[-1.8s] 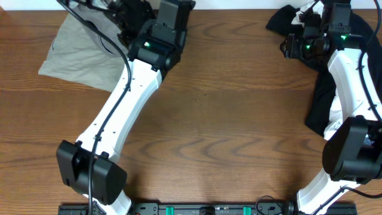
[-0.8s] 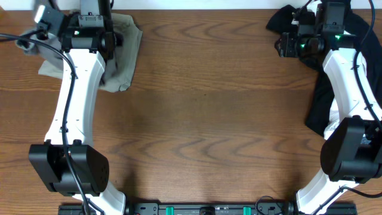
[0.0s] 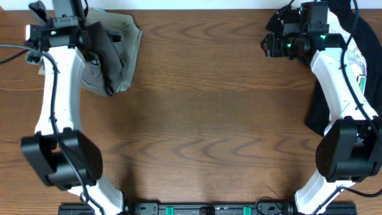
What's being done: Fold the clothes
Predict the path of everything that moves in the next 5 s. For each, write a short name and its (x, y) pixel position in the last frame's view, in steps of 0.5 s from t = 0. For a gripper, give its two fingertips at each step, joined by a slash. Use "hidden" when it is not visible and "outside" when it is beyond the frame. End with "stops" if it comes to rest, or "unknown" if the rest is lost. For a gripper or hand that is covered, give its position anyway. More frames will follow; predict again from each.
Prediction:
dark gray shorts: (82, 48) (90, 43) (100, 44) stops
robot's left gripper: (65, 43)/(65, 43) (78, 24)/(78, 16) outside (76, 13)/(106, 4) (86, 21)/(116, 27) (89, 16)/(117, 22) (81, 19)/(108, 25) (76, 25)/(102, 30) (70, 32)/(96, 31) (89, 36)/(118, 35) (116, 57)/(140, 56)
robot's right gripper: (261, 44)/(275, 43) (260, 45)/(274, 44) (257, 45)/(272, 44) (214, 37)/(230, 30) (219, 41)/(235, 38) (233, 48)/(249, 47) stops

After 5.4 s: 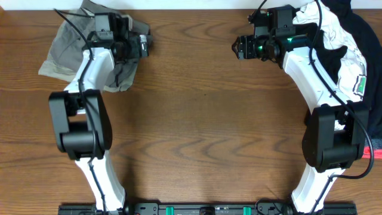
robot's left gripper: (122, 45)/(147, 43) outside stops
robot's right gripper: (233, 46)/(250, 44) (242, 16)/(270, 10) outside (262, 8)/(297, 1) (282, 54)/(320, 50) (276, 104)/(309, 102) (273, 115)/(305, 113) (273, 122)/(305, 120) (275, 120)/(308, 118) stops

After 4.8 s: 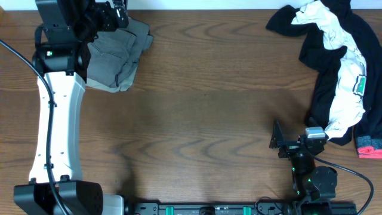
robot's left gripper: outside (87, 9)/(121, 8) (80, 61)/(115, 57) (95, 118)/(126, 113) (98, 125)/(128, 120) (93, 123)/(125, 118) stops

